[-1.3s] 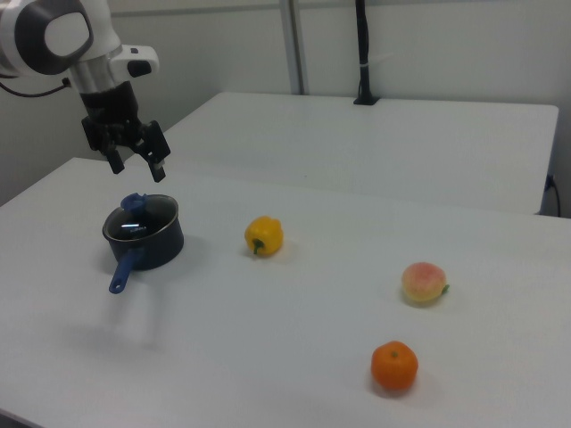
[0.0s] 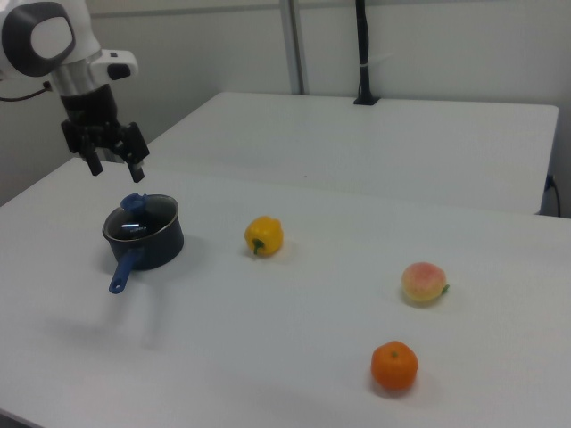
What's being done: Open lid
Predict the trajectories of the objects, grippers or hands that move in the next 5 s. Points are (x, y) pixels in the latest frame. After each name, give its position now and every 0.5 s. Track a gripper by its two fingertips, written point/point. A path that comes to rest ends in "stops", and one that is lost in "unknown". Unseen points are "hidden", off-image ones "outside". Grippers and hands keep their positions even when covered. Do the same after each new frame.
glass lid with blue knob: (140, 216) (140, 216) (140, 216) (140, 216) (137, 211) (134, 206) (132, 202) (138, 203) (148, 216) (164, 257) (180, 304)
gripper: (140, 180)/(102, 175) (142, 171)/(107, 165) (146, 187)/(113, 181) (148, 201)/(118, 197) (150, 205)/(121, 202) (148, 205)/(130, 204) (146, 191)/(127, 189) (149, 180)/(131, 180) (168, 196)/(148, 199) (191, 235)/(166, 239) (211, 289)/(184, 291)

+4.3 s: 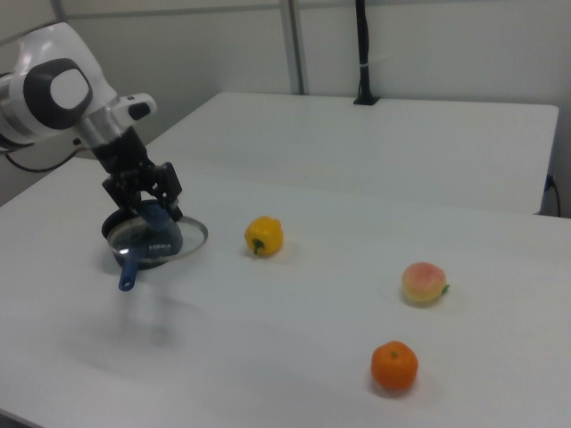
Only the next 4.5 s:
glass lid with blue knob: (158, 238) (174, 285) (190, 331) (205, 344) (221, 356) (227, 361) stops
gripper: (179, 219)/(156, 223) (207, 272)/(180, 275) (214, 313)/(188, 315) (236, 334)/(209, 338) (240, 337)/(210, 341) (247, 328)/(204, 333) (223, 251)/(181, 248) (177, 198)/(137, 187) (158, 186)/(120, 175) (186, 175)/(144, 169)

